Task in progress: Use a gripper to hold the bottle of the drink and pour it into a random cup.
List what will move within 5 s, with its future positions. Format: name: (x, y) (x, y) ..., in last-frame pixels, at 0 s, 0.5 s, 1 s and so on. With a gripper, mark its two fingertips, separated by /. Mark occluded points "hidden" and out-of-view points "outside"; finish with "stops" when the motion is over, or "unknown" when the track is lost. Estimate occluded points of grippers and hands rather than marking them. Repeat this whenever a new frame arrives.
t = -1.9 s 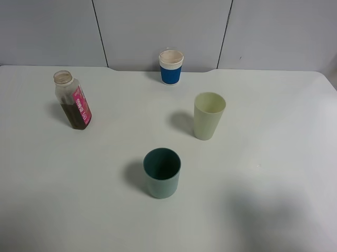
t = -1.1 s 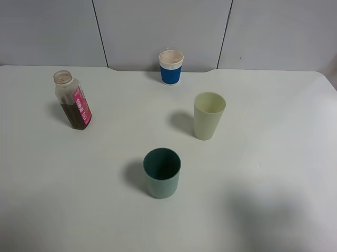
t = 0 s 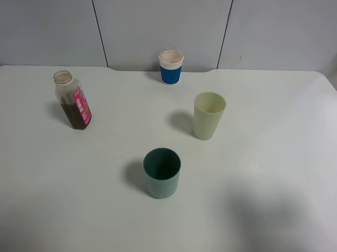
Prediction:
black robot gripper: outside outside outside outside (42, 105)/(12, 103) (57, 110)/(25, 105) (71, 116)/(37, 109) (81, 124)/(47, 117) (87, 119)/(54, 112) (94, 111)/(62, 103) (94, 107)/(68, 101)

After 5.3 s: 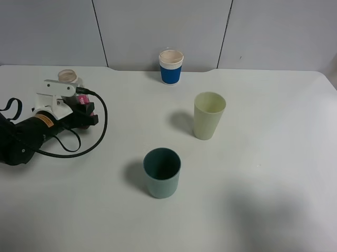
clear drink bottle with pink label: (77, 100) (77, 101) (86, 94) (96, 88) (108, 82) (126, 77) (139, 70) (154, 66) (167, 63) (171, 64) (174, 65)
black robot gripper: (93, 106)/(71, 101) (92, 106)/(71, 101) (101, 100)/(79, 94) (110, 94)/(88, 88) (122, 90)/(100, 82) (138, 88)/(116, 79) (150, 81)/(128, 71) (163, 79)/(143, 66) (175, 76)/(156, 62) (176, 78)/(160, 60) (177, 80)/(164, 58)

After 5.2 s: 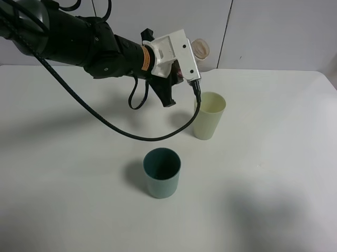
clear drink bottle with pink label: (176, 65) (174, 71) (175, 73) (174, 75) (173, 77) (175, 65) (175, 66) (175, 67) (178, 65) (180, 65) (185, 67)
black robot gripper: (178, 80)/(166, 57) (176, 85)/(166, 61) (177, 87)/(168, 63) (174, 89)/(169, 64) (172, 90)/(170, 65) (175, 79)/(173, 52) (175, 80)/(173, 53) (176, 80)/(173, 54) (179, 79)/(176, 53) (180, 78)/(177, 52) (184, 81)/(183, 54)

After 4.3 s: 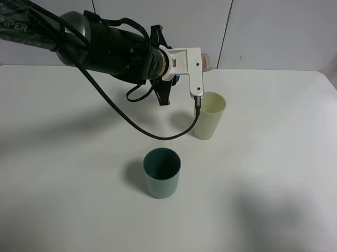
clear drink bottle with pink label: (178, 64) (183, 66) (189, 69) (189, 69) (189, 69) (189, 68) (189, 69) (189, 69) (188, 69) stops
black robot gripper: (179, 77)/(175, 51) (183, 80)/(181, 54) (187, 82)/(186, 56) (187, 82)/(187, 56) (186, 81)/(188, 55) (186, 81)/(189, 55) (185, 81)/(190, 55) (185, 81)/(190, 55) (183, 80)/(190, 55) stops

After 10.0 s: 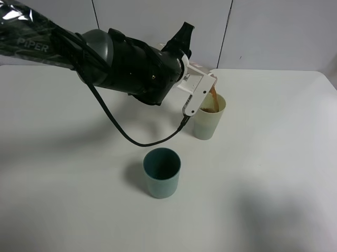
clear drink bottle with pink label: (188, 65) (188, 64) (188, 64) (188, 64) (189, 65) (189, 65) (189, 65) (189, 65) (190, 64) (186, 57) (177, 46)
black robot gripper: (180, 74)/(194, 52) (179, 74)/(194, 52) (178, 73)/(194, 52) (178, 73)/(195, 52) (179, 73)/(197, 53) (179, 73)/(198, 54) (177, 71)/(199, 55) (178, 72)/(198, 54) (183, 74)/(195, 52) (183, 71)/(185, 45) (178, 60)/(170, 35)

